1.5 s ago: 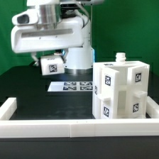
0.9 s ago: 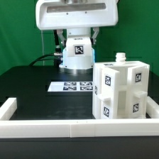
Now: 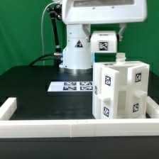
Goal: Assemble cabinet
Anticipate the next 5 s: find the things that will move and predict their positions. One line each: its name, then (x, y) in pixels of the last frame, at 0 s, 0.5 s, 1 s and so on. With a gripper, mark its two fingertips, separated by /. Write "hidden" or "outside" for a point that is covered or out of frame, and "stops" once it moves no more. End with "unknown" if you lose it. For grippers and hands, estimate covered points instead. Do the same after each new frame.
white cabinet top block: (104, 42) (111, 44) (119, 47) (122, 53) (122, 56) (121, 56) (121, 56) (121, 56) (119, 56) (119, 55) (121, 55)
gripper: (90, 43)/(113, 42) (109, 46)/(132, 46) (106, 48)/(129, 48) (109, 54)/(133, 54) (107, 58)/(131, 57) (102, 58)/(136, 57) (99, 57)/(134, 56) (105, 56)/(130, 55) (105, 56)/(130, 55) (111, 56)/(133, 56) (117, 55)/(133, 57)

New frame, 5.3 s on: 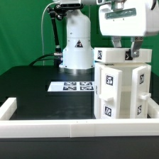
white cabinet top block: (123, 55) (125, 55) (127, 55) stops
white cabinet body with doors: (122, 91) (124, 91) (127, 91) stops
gripper: (120, 55)/(133, 57) (125, 55)/(132, 58) (134, 55)/(130, 58) (136, 51)/(134, 55) (137, 46)/(136, 48) (131, 42)/(154, 42) (127, 44)/(158, 41) (119, 45)/(155, 40) (121, 44)/(152, 39) (129, 50)/(143, 44) (128, 55)/(135, 50)

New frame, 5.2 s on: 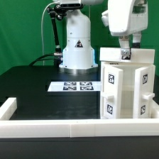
white cabinet top block: (127, 55) (127, 56) (128, 56) (131, 55) (131, 55) (130, 56) (131, 56) (131, 57) (130, 58) stops
gripper: (127, 56)/(135, 51) (127, 56)/(134, 52) (123, 56)/(137, 53) (119, 55)/(142, 53) (119, 55)/(144, 54) (119, 55)/(143, 54) (121, 54)/(137, 55) (125, 55)/(128, 56) (128, 54)/(127, 57) (130, 49)/(133, 50) (126, 50)/(139, 50)

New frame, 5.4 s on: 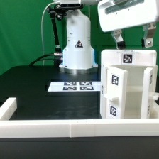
gripper: (122, 49)/(146, 48) (119, 50)/(150, 46) (116, 48)/(153, 42) (116, 48)/(150, 41) (123, 50)/(143, 43) (125, 52)/(133, 45) (129, 59)/(125, 52) (121, 62)/(120, 56) (118, 61)/(119, 57) (113, 61)/(124, 57) (113, 60)/(134, 58)

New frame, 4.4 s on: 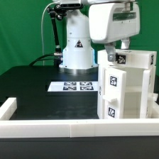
white cabinet top block: (127, 59) (128, 59) (126, 59) (123, 59) (127, 58) (133, 57) (135, 57) stops
white cabinet body with doors: (126, 93) (127, 93) (126, 93) (126, 93) (128, 93) (131, 92) stops
gripper: (114, 61)/(123, 57) (112, 60)/(132, 57) (114, 60)/(138, 58) (115, 59)/(139, 58) (124, 59)/(144, 58) (132, 58)/(146, 58) (138, 58)/(146, 58) (138, 57)/(148, 57) (139, 47)/(152, 44) (135, 47)/outside (132, 48)/outside

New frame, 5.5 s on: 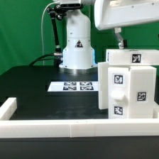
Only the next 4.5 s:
white cabinet body with doors: (131, 93) (131, 93) (131, 93) (131, 93) (131, 93) (131, 93) (130, 93) (128, 93) (126, 93) (128, 91)
gripper: (127, 48)/outside (129, 44)/(158, 41) (137, 45)/(148, 43) (140, 48)/(140, 46) (137, 54)/(126, 51) (128, 60)/(119, 56) (123, 60)/(118, 57) (120, 60)/(120, 58) (117, 60)/(127, 58) (118, 59)/(136, 57)

